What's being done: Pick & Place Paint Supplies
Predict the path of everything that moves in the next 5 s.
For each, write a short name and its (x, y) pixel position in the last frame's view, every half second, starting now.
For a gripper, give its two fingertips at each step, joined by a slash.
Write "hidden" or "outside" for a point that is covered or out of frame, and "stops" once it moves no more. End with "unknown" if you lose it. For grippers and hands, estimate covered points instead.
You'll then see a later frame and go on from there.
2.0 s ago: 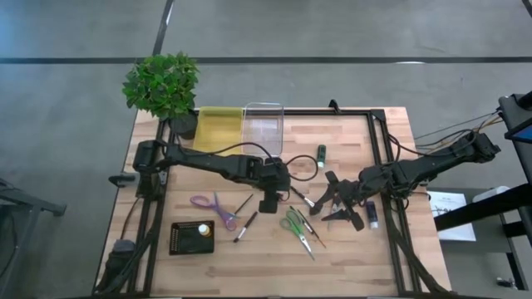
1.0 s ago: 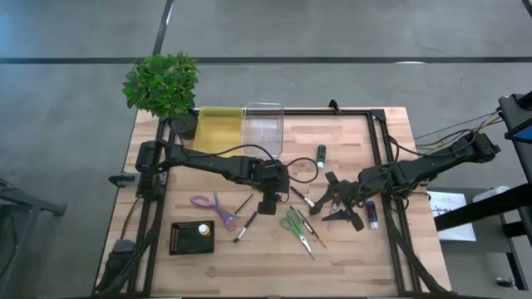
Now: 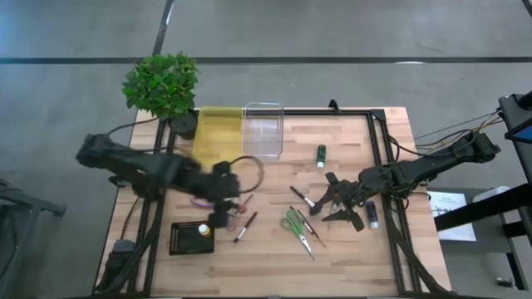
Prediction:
red paint bottle: (239, 208) (206, 215) (193, 223) (185, 231) stops
robot's left gripper: (239, 197)/(238, 204) (203, 208)/(204, 215) (185, 215)/(186, 222) (181, 223)/(183, 229) (184, 224)/(187, 230) (185, 222)/(188, 231) (186, 218)/(191, 233) (200, 197)/(205, 210) (231, 184)/(233, 195) stops
robot's right gripper: (321, 220)/(315, 207) (321, 219)/(314, 206) (321, 219)/(314, 206) (321, 219)/(314, 206) (321, 219)/(314, 206) (321, 219)/(314, 206) (321, 219)/(314, 206) (321, 219)/(314, 206) (320, 204)/(316, 191) (328, 166)/(323, 155) (336, 156)/(328, 148)

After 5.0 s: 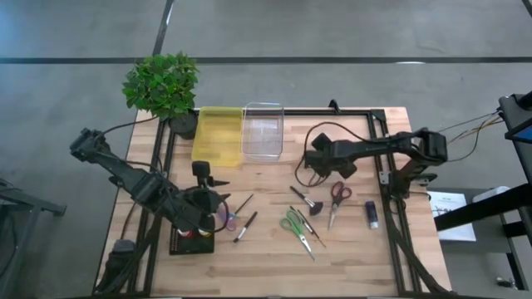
green paint bottle: hidden hidden hidden hidden hidden hidden hidden (313, 169) (312, 172) (313, 181) (317, 200)
robot's left gripper: (230, 181)/(230, 193) (230, 181)/(230, 192) (229, 181)/(230, 192) (230, 181)/(231, 193) (230, 182)/(231, 193) (230, 183)/(231, 194) (230, 183)/(231, 194) (230, 183)/(231, 194) (230, 183)/(231, 194) (260, 202)/(259, 211) (293, 206)/(291, 217)
robot's right gripper: (336, 156)/(328, 148) (329, 154)/(320, 148) (323, 166)/(316, 158) (316, 171)/(313, 166) (311, 171)/(309, 165) (306, 174)/(304, 167) (312, 176)/(308, 163) (321, 177)/(318, 164) (320, 174)/(319, 170) (319, 189)/(317, 183) (323, 213)/(319, 207)

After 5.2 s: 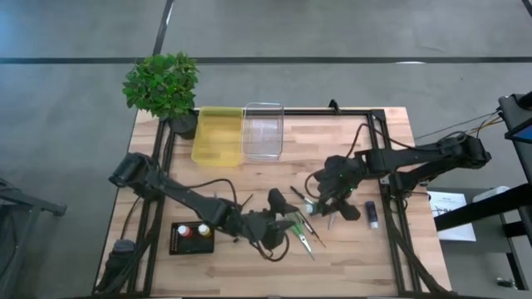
green paint bottle: (318, 208) (311, 212) (306, 214) (304, 215) (303, 215) (303, 215) (296, 222) (245, 226) (203, 238) (191, 244) (185, 246)
robot's left gripper: (299, 209)/(295, 222) (304, 206)/(299, 220) (305, 206)/(300, 221) (302, 209)/(299, 218) (302, 210)/(299, 218) (301, 211)/(299, 217) (290, 215)/(287, 221) (239, 220)/(237, 228) (196, 236)/(196, 244) (182, 246)/(183, 254) (179, 242)/(181, 249)
robot's right gripper: (322, 216)/(318, 209) (319, 220)/(314, 213) (314, 220)/(309, 213) (313, 220)/(308, 214) (313, 220)/(308, 214) (313, 220)/(308, 213) (313, 221)/(305, 209) (315, 220)/(304, 201) stops

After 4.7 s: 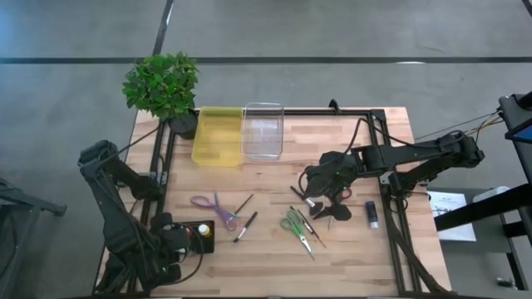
robot's left gripper: (181, 244)/(182, 251) (178, 240)/(180, 247) (178, 238)/(180, 245) (180, 239)/(182, 246) (180, 239)/(182, 247) (179, 239)/(181, 248) (177, 236)/(179, 245) (213, 234)/(211, 245) (239, 178)/(240, 188) (240, 176)/(242, 185) (244, 181)/(245, 191)
robot's right gripper: (314, 219)/(303, 201) (314, 219)/(303, 201) (314, 219)/(303, 201) (314, 219)/(303, 201) (314, 219)/(303, 200) (314, 219)/(303, 201) (314, 219)/(303, 201) (330, 213)/(326, 194) (361, 210)/(361, 191) (376, 209)/(368, 191) (377, 213)/(369, 195)

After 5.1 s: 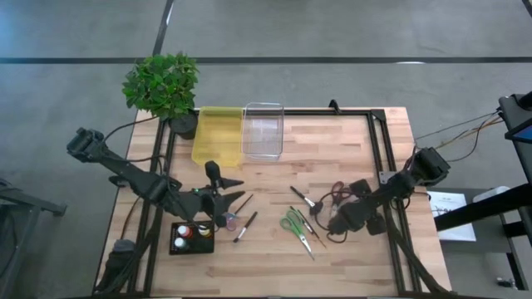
blue paint bottle: hidden hidden hidden hidden hidden hidden (317, 228) (302, 231) (293, 233) stops
robot's left gripper: (244, 182)/(245, 191) (244, 183)/(245, 192) (245, 184)/(246, 193) (245, 185)/(246, 194) (245, 185)/(246, 195) (245, 189)/(245, 199) (262, 212)/(261, 220) (285, 223)/(283, 234) (290, 227)/(285, 244) (291, 231)/(287, 243) (293, 230)/(288, 242)
robot's right gripper: (378, 213)/(371, 195) (373, 220)/(367, 202) (360, 217)/(356, 198) (371, 215)/(367, 197) (364, 219)/(363, 209) (349, 225)/(348, 219) (316, 232)/(314, 225) (300, 233)/(297, 226) (297, 234)/(294, 227) stops

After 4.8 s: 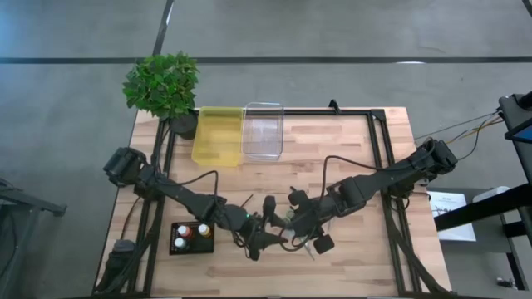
blue paint bottle: (293, 234) (292, 234) (292, 234) (292, 234) (291, 234) (268, 230) (245, 235) (225, 243) (205, 250) stops
robot's left gripper: (292, 230)/(288, 242) (293, 230)/(288, 242) (294, 229)/(289, 241) (293, 230)/(290, 239) (293, 231)/(290, 238) (282, 222)/(279, 229) (241, 216)/(241, 224) (216, 230)/(215, 238) (206, 246)/(204, 254) (204, 242)/(203, 250) (204, 242)/(202, 249)
robot's right gripper: (296, 236)/(292, 229) (295, 235)/(292, 228) (295, 235)/(292, 228) (294, 235)/(291, 228) (295, 237)/(289, 225) (301, 238)/(294, 217) (302, 241)/(296, 220) (300, 241)/(295, 220) (301, 244)/(296, 222) stops

